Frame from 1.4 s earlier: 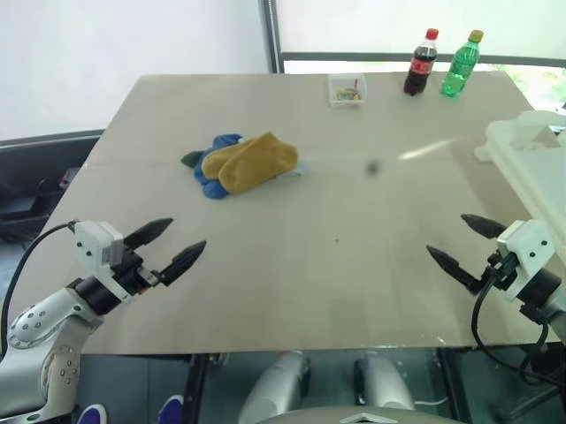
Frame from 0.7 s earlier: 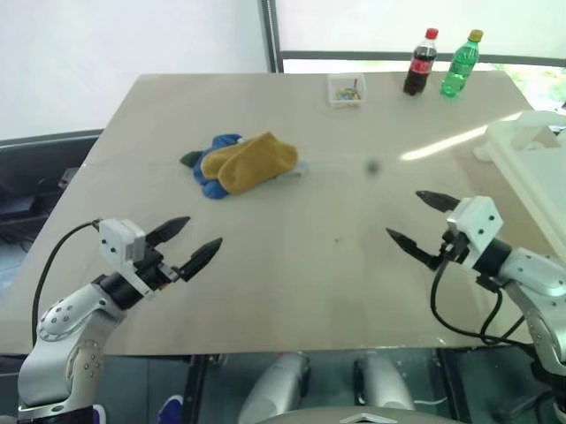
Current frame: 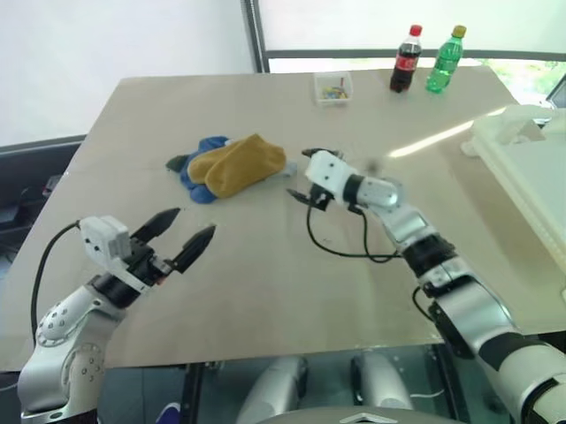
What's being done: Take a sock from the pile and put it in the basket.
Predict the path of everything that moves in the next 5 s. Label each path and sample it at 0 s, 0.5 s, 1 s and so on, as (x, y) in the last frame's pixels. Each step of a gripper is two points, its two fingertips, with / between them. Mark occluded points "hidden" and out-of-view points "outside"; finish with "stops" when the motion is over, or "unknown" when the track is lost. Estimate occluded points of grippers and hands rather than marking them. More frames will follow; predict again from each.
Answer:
mustard yellow sock: (244, 166) (245, 166) (245, 165) (247, 165) (248, 164) (249, 163) (260, 191) (273, 224) (316, 249) (327, 257) (331, 257)
mustard yellow sock: (228, 162) (229, 161) (229, 161) (231, 161) (232, 160) (233, 160) (233, 160) (233, 160) (233, 160) (238, 160) (240, 160)
left gripper: (180, 208)/(216, 225) (195, 193)/(225, 206) (209, 178)/(235, 186) (226, 171)/(249, 173) (237, 173)/(252, 175) (249, 175)/(255, 178) (267, 200)/(270, 203) (288, 232)/(291, 236) (330, 250)/(334, 257) (296, 241)/(306, 255) (276, 251)/(286, 261)
right gripper: (302, 152)/(287, 190) (334, 159)/(312, 197) (366, 166)/(338, 204) (392, 170)/(358, 209) (391, 170)/(357, 209) (390, 169)/(356, 209) (390, 170)/(357, 210) (389, 170)/(356, 210) (404, 181)/(373, 220) (377, 218)/(354, 254) (367, 241)/(351, 269)

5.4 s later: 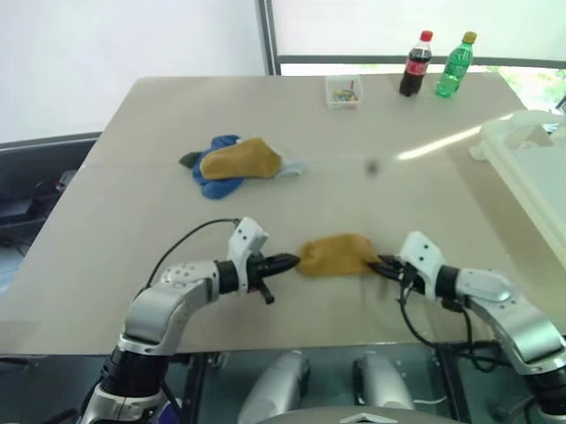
mustard yellow sock: (340, 256) (352, 260) (357, 264) (357, 265) (357, 265) (357, 265) (357, 265) (356, 264) (353, 264) stops
mustard yellow sock: (240, 160) (240, 160) (240, 160) (240, 160) (239, 159) (239, 156) (251, 186) (267, 222) (288, 220) stops
left gripper: (299, 257)/(300, 260) (303, 255)/(311, 265) (284, 237)/(303, 256) (255, 197)/(281, 221) (242, 176)/(262, 193) (238, 171)/(245, 175) (257, 197)/(261, 200) (280, 229)/(283, 232) (298, 216)/(306, 224) (266, 221)/(280, 228) (241, 231)/(266, 235)
right gripper: (372, 257)/(367, 263) (385, 253)/(377, 273) (400, 232)/(385, 266) (393, 198)/(370, 239) (384, 183)/(358, 225) (383, 182)/(356, 224) (380, 184)/(355, 226) (377, 186)/(352, 228) (370, 189)/(347, 227) (344, 194)/(324, 226) (329, 195)/(309, 222)

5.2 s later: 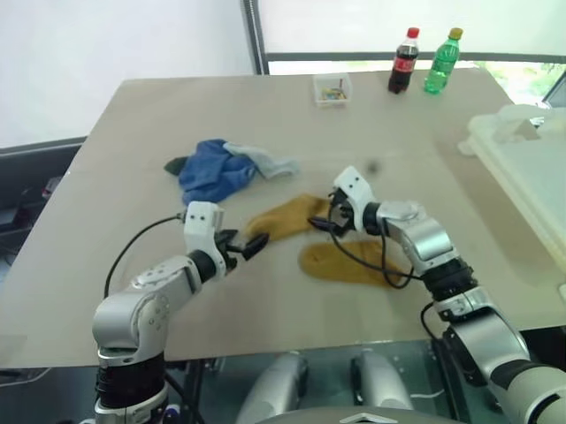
mustard yellow sock: (288, 219) (293, 214) (330, 222) (349, 251) (354, 261) (356, 263) (358, 265) (360, 263) stops
left gripper: (238, 231)/(269, 235) (261, 228)/(264, 231) (289, 231)/(290, 234) (310, 242)/(311, 245) (311, 248)/(315, 253) (303, 249)/(315, 258) (297, 248)/(316, 260) (299, 249)/(318, 259) (300, 249)/(320, 259) stops
right gripper: (329, 195)/(308, 220) (322, 204)/(319, 208) (358, 215)/(355, 219) (379, 252)/(375, 255) (391, 258)/(383, 266) (402, 251)/(386, 265) (408, 237)/(386, 259) (402, 236)/(384, 257) (397, 236)/(381, 255) (390, 233)/(376, 251) (392, 248)/(390, 254)

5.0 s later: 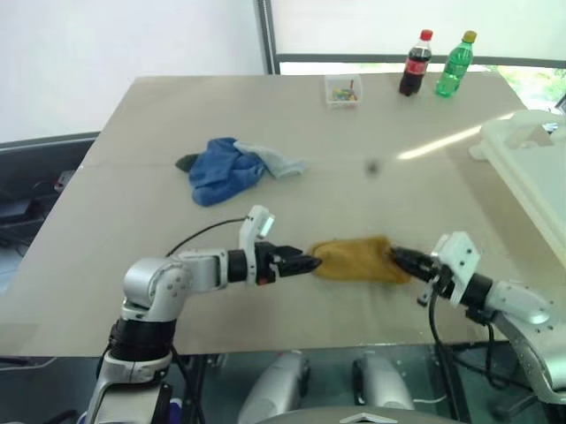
mustard yellow sock: (360, 261) (366, 258) (380, 255) (389, 256) (384, 256) (386, 257) (390, 259) (394, 257) (524, 134) (557, 163) (551, 179)
mustard yellow sock: (360, 260) (366, 256) (380, 252) (389, 254) (384, 255) (386, 256) (390, 258) (394, 256) (524, 133) (557, 162) (551, 179)
left gripper: (303, 252)/(322, 261) (342, 261)/(346, 264) (397, 252)/(400, 255) (429, 252)/(432, 254) (385, 251)/(392, 262) (332, 242)/(344, 267) (308, 234)/(323, 269) (302, 225)/(319, 259) (310, 213)/(328, 245) (312, 212)/(331, 243) (316, 198)/(335, 232)
right gripper: (392, 248)/(390, 254) (390, 260)/(387, 264) (394, 263)/(392, 267) (395, 264)/(393, 268) (406, 252)/(398, 260) (399, 235)/(382, 251) (407, 234)/(386, 256) (392, 249)/(389, 253) outside outside (547, 175)/(545, 179)

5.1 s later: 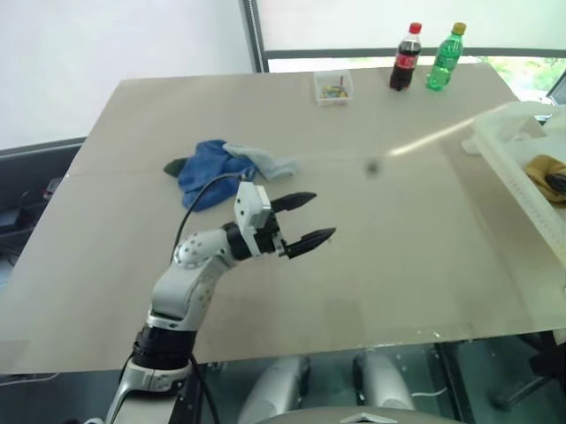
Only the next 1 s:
left gripper: (317, 194)/(336, 229) (290, 205)/(311, 235) (254, 219)/(277, 245)
right gripper: (547, 175)/(545, 179) (508, 192)/(494, 207) (463, 218)/(436, 244)

